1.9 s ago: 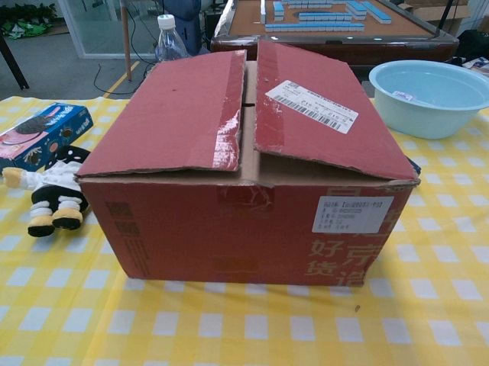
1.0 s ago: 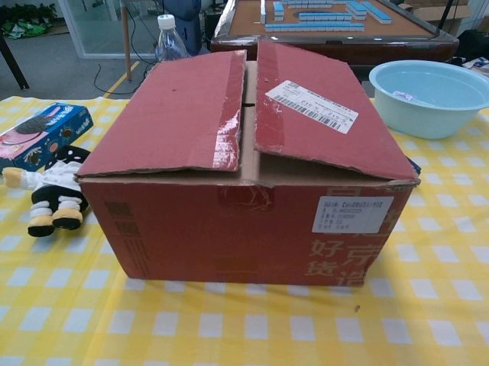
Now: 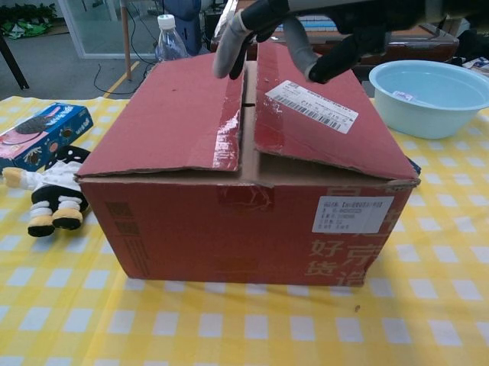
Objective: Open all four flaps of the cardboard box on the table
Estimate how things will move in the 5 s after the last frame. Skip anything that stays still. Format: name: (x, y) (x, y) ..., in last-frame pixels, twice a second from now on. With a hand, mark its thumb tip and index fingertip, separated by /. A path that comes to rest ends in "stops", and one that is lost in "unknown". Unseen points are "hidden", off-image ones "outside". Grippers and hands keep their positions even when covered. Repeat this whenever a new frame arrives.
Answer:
red cardboard box: (249, 168) (249, 169) (250, 169) (250, 167) (252, 164) (269, 154) (271, 163) (261, 169) stops
left robot hand: outside outside outside outside outside outside outside outside (34, 0)/(81, 8) (172, 21)/(220, 54) (259, 54)/(277, 79)
right robot hand: (290, 21)/(219, 74) (269, 64)/(222, 114) (276, 54)/(235, 106) (293, 12)/(249, 71) (344, 0)/(289, 2) outside outside outside outside outside outside

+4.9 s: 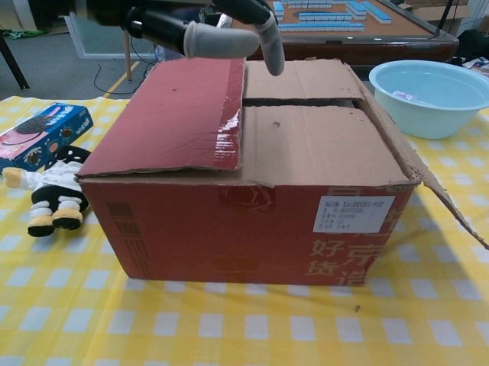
red cardboard box: (260, 169) (260, 169) (259, 170) (254, 171) (252, 168) (246, 161) (238, 157) (240, 167) (244, 172) stops
left robot hand: (254, 43)/(276, 72) (277, 97)/(280, 111) (263, 110)/(258, 116) (248, 108)/(235, 111) (222, 48)/(205, 71) (169, 10)/(160, 27) (114, 0)/(107, 10) (70, 0)/(67, 8) (34, 0)/(46, 10) outside outside
right robot hand: outside outside outside outside outside outside outside outside outside (485, 61)/(435, 15) (423, 62)/(374, 16)

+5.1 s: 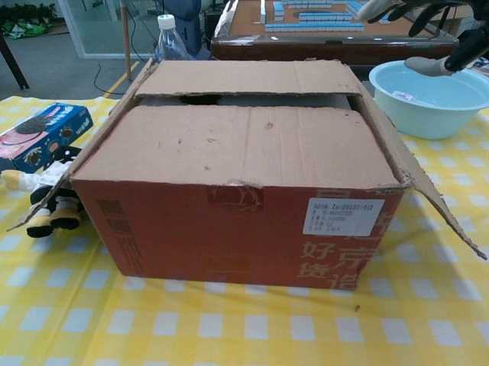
red cardboard box: (244, 172) (244, 172) (244, 172) (244, 169) (244, 155) stops
right robot hand: (407, 63)/(358, 17) (351, 92)/(309, 34) (336, 95)/(296, 36) (330, 75)/(294, 23) (338, 14)/(307, 4) outside outside (409, 33)/(351, 41) (398, 52)/(342, 80) (372, 65)/(326, 100) (367, 73)/(326, 109)

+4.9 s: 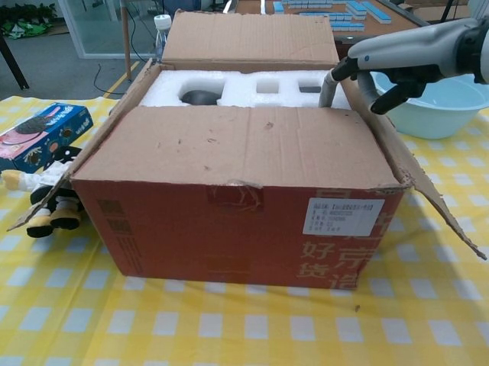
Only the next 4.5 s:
red cardboard box: (244, 156) (244, 156) (244, 162) (243, 166) (244, 147) (244, 135) (238, 205) (237, 221) stops
right robot hand: (363, 75)/(323, 111) (383, 64)/(335, 102) (407, 51)/(346, 84) (400, 29)/(353, 53) (384, 4)/(376, 11) outside (416, 0)/(383, 24) (426, 61)/(410, 72) outside outside

